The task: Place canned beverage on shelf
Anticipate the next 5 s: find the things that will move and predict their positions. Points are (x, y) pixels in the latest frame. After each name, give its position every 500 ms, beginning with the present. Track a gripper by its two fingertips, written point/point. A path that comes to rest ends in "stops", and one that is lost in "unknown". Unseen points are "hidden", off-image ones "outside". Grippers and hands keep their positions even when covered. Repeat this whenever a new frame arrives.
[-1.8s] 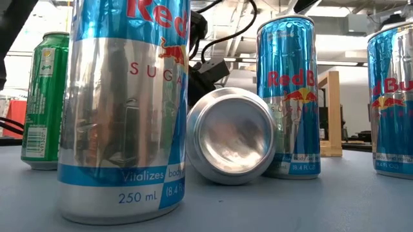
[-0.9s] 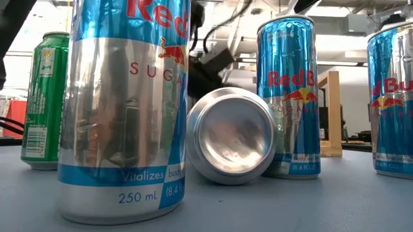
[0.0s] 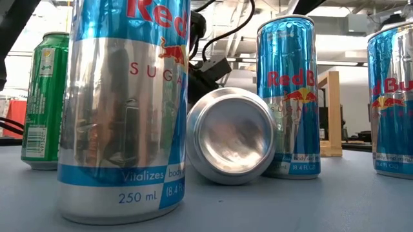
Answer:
robot's left gripper: (231, 109)/(231, 109) (233, 74)/(233, 74) (174, 1)/(174, 1) outside (154, 3)/(154, 3) (153, 7)/(153, 7) (149, 12)/(149, 12) stops
robot's right gripper: (292, 16)/(293, 18) (272, 59)/(273, 59) (246, 101)/(247, 101) (242, 133)/(242, 133) (236, 133)/(236, 133) (228, 120)/(228, 120) (234, 127)/(234, 127) (230, 137)/(230, 137) (241, 126)/(241, 126) (242, 126)/(242, 126) (241, 116)/(241, 116)

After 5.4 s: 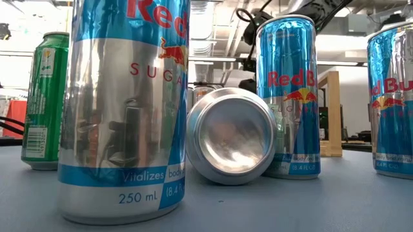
robot's right gripper: (251, 109)/(251, 109) (248, 108)/(248, 108) (245, 127)/(245, 127) (247, 101)/(247, 101) (249, 93)/(249, 93) (241, 132)/(241, 132) (241, 139)/(241, 139) (238, 137)/(238, 137) (247, 113)/(247, 113) (253, 106)/(253, 106) (248, 113)/(248, 113)

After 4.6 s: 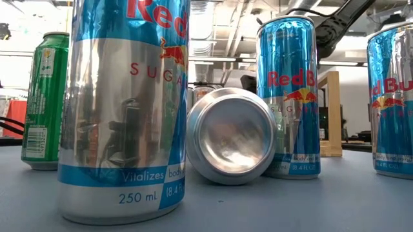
robot's left gripper: (151, 16)/(151, 16) (152, 15)/(152, 15) (152, 15)/(152, 15) (143, 18)/(143, 18) (136, 5)/outside (138, 7)/outside (138, 7)/outside (134, 12)/outside (135, 11)/outside (130, 7)/outside (125, 5)/outside
robot's right gripper: (253, 107)/(253, 107) (248, 113)/(248, 113) (243, 108)/(243, 108) (245, 52)/(245, 52) outside outside/(385, 20) (409, 14)/(396, 41) (399, 27)/(395, 51) (390, 26)/(383, 50) (399, 25)/(393, 49) (410, 20)/(402, 47)

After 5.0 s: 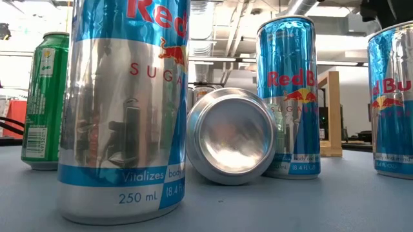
blue and silver Red Bull can: (399, 100) (399, 100) (399, 100) (398, 101) (396, 101) (319, 90) hidden hidden hidden hidden hidden
robot's left gripper: (125, 5)/outside (125, 5)/outside (124, 7)/outside (125, 6)/outside (124, 7)/outside (133, 10)/outside (134, 9)/outside (140, 11)/(123, 0) (149, 19)/(136, 8) (153, 26)/(143, 16) (154, 29)/(145, 20)
robot's right gripper: (410, 20)/(402, 47) (396, 21)/(394, 51) (406, 33)/(409, 58) (396, 49)/(403, 68) (399, 51)/(400, 65) (322, 59)/(321, 63) (282, 66)/(277, 67) (269, 81)/(262, 80) (270, 100)/(260, 98) (264, 103)/(254, 101) (263, 103)/(254, 101)

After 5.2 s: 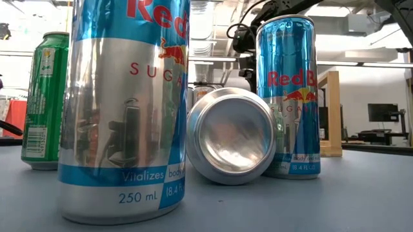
robot's left gripper: (154, 29)/(145, 20) (154, 29)/(145, 20) (154, 29)/(145, 20) (151, 26)/(140, 14) (151, 25)/(137, 9) (151, 25)/(137, 10) (148, 23)/(132, 6) (147, 22)/(129, 4) (146, 26)/(129, 10) (150, 11)/outside outside
robot's right gripper: (264, 103)/(254, 101) (262, 105)/(252, 104) (259, 108)/(249, 107) (258, 108)/(251, 106) (259, 108)/(253, 106) (257, 107)/(251, 105) (258, 107)/(252, 105) (256, 99)/(250, 96) (262, 83)/(265, 89) (252, 35)/(250, 46) outside

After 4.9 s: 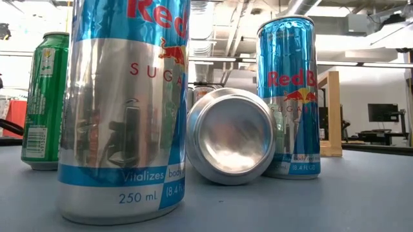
robot's right gripper: outside outside outside/(271, 16) outside/(289, 19) outside/(292, 19) (281, 5)/(272, 22) (277, 6)/(272, 24) (282, 6)/(272, 22) outside/(316, 21) outside/(293, 13) (305, 32)/(287, 49)

